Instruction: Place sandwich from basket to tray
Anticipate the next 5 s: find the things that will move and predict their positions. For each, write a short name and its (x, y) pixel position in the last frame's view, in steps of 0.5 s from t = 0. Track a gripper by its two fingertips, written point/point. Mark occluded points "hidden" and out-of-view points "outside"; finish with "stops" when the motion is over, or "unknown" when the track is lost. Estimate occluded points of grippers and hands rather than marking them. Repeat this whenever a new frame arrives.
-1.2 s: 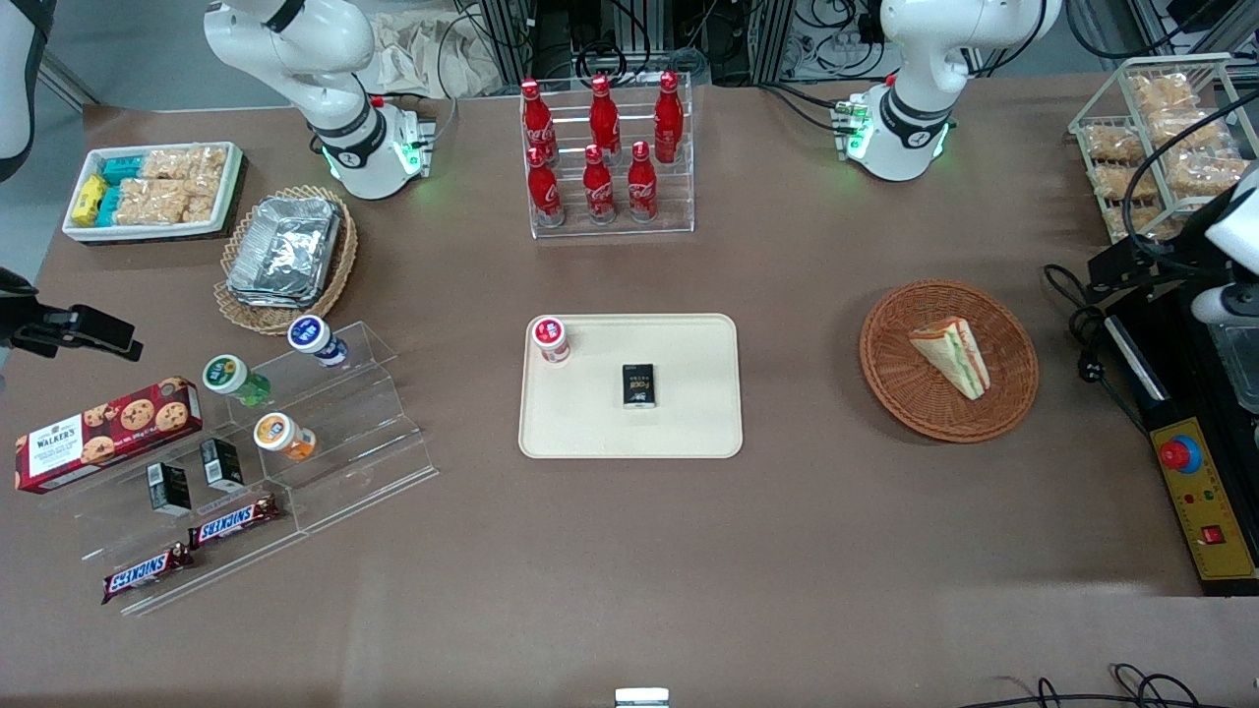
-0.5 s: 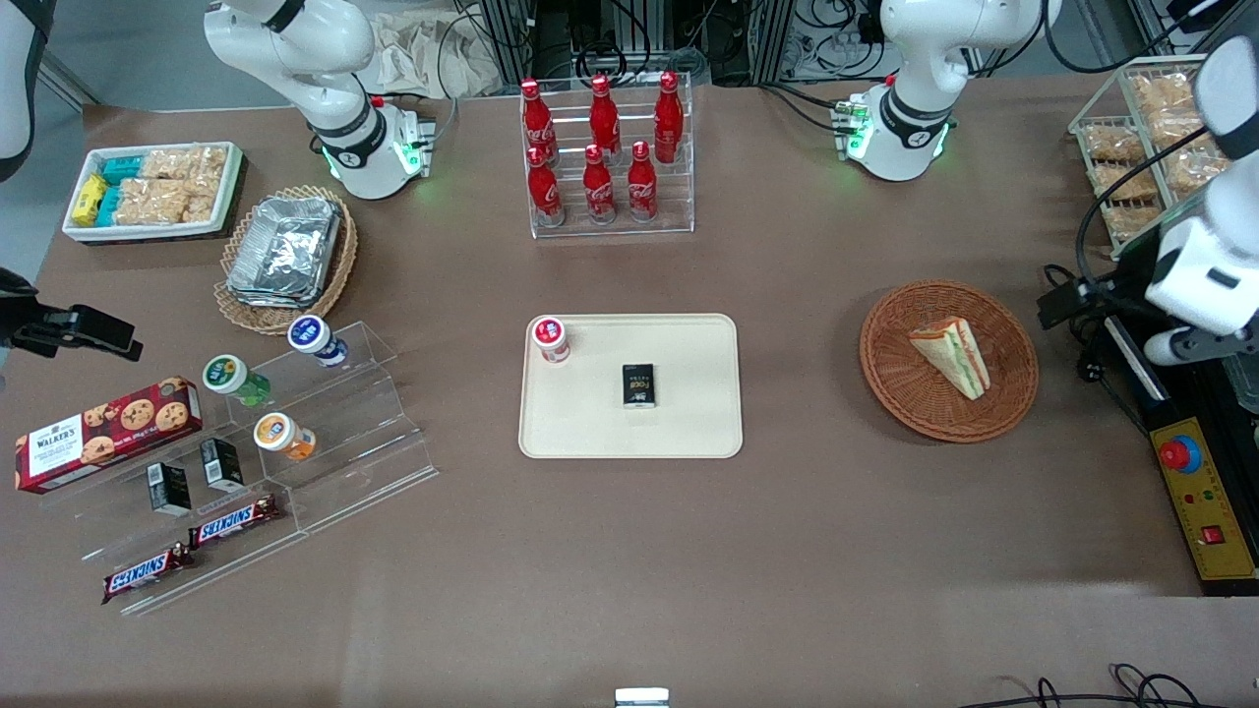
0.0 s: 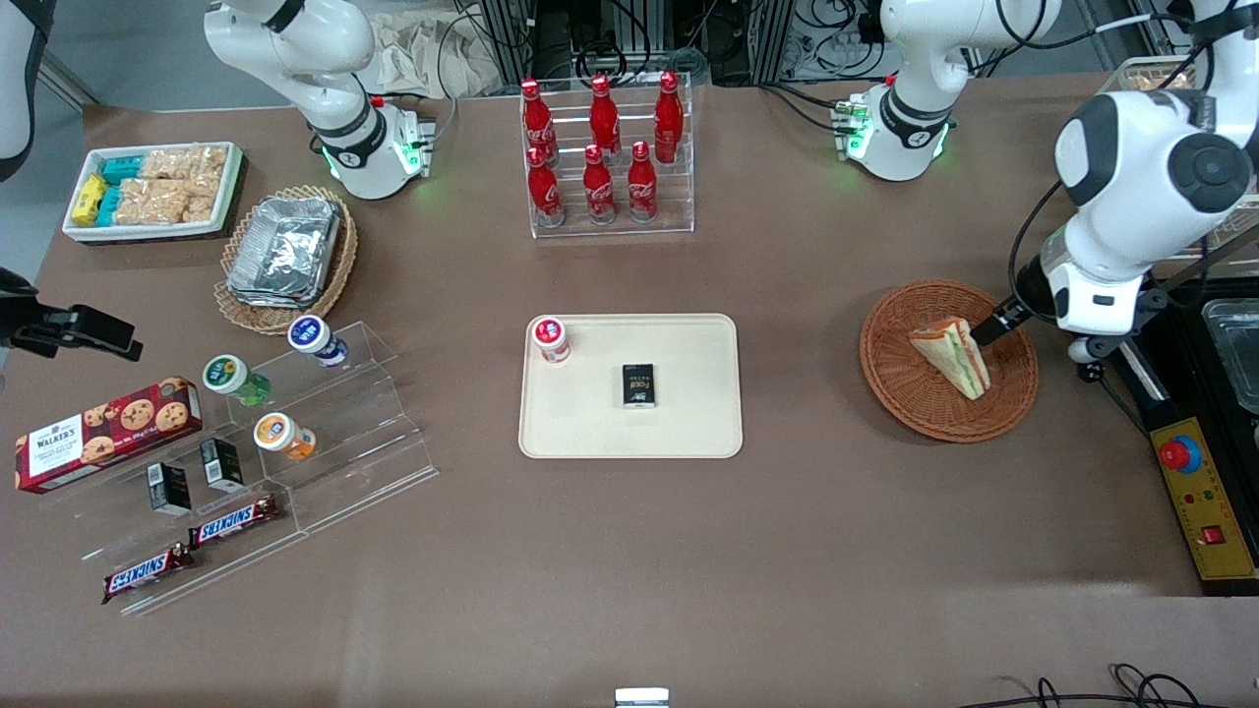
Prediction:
wrapped triangular sandwich: (952, 354) (952, 354) (954, 353) (958, 352) (1006, 325) (1012, 305) (837, 335) (739, 382) (722, 389) (712, 390) (706, 391)
gripper: (981, 340)/(1025, 305) (960, 348)/(996, 314) (948, 360)/(981, 327) (951, 356)/(964, 343) (996, 325)/(1007, 320) (1014, 288)/(1030, 285) (825, 308)/(839, 306) (727, 363)/(739, 363) (706, 379)/(717, 379) (692, 385)/(727, 382) (757, 393)/(819, 372)

